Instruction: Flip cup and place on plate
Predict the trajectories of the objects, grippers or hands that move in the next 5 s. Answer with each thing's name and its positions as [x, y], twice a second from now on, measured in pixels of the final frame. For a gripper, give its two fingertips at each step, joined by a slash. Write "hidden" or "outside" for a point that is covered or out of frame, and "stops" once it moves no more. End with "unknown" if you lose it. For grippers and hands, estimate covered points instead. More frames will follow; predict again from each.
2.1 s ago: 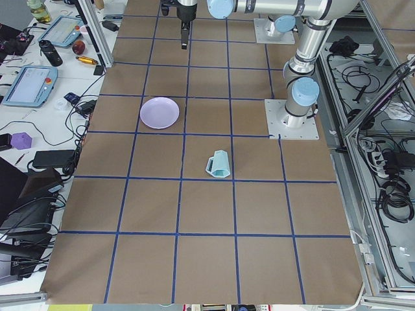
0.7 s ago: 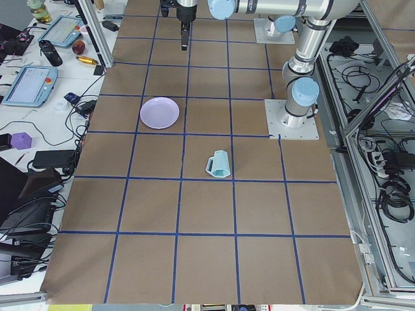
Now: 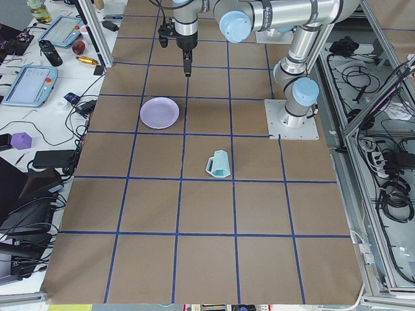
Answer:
light blue faceted cup: [219, 164] [219, 164] [219, 164] [219, 164] [219, 164] [219, 163] [219, 158] [218, 154] [218, 151] hidden [190, 111]
robot's left gripper: [188, 75]/[188, 59] [201, 109]/[204, 91] [214, 136]/[218, 116] [220, 157]/[221, 137] [221, 170]/[221, 150] [222, 172]/[221, 154] [225, 162]/[225, 150] [225, 149]/[225, 147] [219, 142]/[219, 141] [203, 118]/[204, 116] [191, 94]/[192, 93]

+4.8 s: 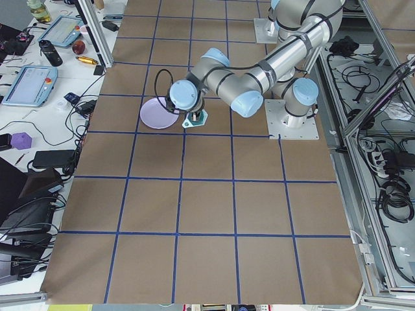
light blue faceted cup: [196, 117] [183, 105] [172, 97] [166, 100] [160, 104] stops
robot's left gripper: [197, 102]/[197, 100] [186, 90]/[187, 88] [178, 89]/[179, 88] [172, 93]/[173, 92] [169, 98]/[171, 97] [169, 101]/[170, 100] [167, 101]/[172, 97] [165, 91]/[178, 82] [177, 75]/[189, 65] [191, 59]/[198, 47] [197, 55]/[199, 42]

